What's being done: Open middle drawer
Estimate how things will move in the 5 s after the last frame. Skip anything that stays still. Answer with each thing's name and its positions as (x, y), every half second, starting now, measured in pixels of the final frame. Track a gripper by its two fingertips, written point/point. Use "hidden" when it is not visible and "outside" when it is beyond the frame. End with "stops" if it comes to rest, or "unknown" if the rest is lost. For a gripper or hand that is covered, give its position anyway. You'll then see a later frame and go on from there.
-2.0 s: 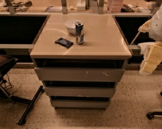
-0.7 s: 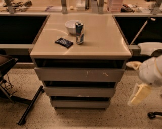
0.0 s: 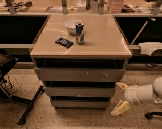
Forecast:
robot gripper: (117, 83)/(113, 114) (113, 84)/(108, 114) (102, 84)/(95, 113) (94, 84)/(85, 112) (95, 83)/(85, 110) (97, 83)/(87, 109) (100, 81)/(90, 106) (100, 81)/(91, 106) (100, 82)/(91, 106) (100, 82)/(90, 103) (101, 82)/(91, 103)

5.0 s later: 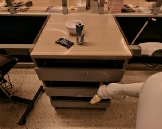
gray drawer: (79, 88) (79, 88) (79, 88) (79, 88) (79, 89) (79, 90) (79, 91) (79, 91) (79, 92) (79, 92) (79, 94)
robot gripper: (101, 82)/(91, 103) (101, 82)/(92, 101) (102, 83)/(93, 100) (101, 86)/(95, 96) (100, 88)/(95, 96) (100, 89)/(95, 97) (99, 90)/(95, 98) (99, 90)/(95, 99) (99, 91)/(95, 100) (100, 92)/(95, 100) (99, 94)/(95, 102)

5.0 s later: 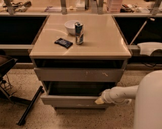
gray drawer: (79, 94) (79, 94) (79, 95) (79, 95) (79, 95) (79, 96) (79, 96) (79, 97) (79, 98) stops
robot gripper: (99, 94)/(95, 102) (100, 95)/(96, 103) (100, 96)/(96, 103) (101, 98)/(97, 104) (101, 98)/(97, 104) (101, 98)/(97, 104) (101, 99)/(97, 106) (101, 100)/(97, 107) (102, 101)/(97, 108) (102, 102)/(97, 108) (102, 103)/(98, 110)

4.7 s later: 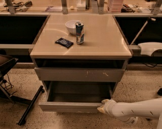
gray drawer: (79, 99) (79, 99) (79, 100) (79, 100) (79, 101) (79, 102) stops
robot gripper: (102, 102)/(97, 109) (102, 103)/(98, 110) (103, 105)/(98, 112) (103, 105)/(99, 112) (103, 106)/(99, 113) (104, 107)/(99, 114) (104, 107)/(100, 114) (105, 108)/(101, 114) (105, 109)/(102, 114) (106, 111)/(104, 114) (106, 111)/(104, 114)

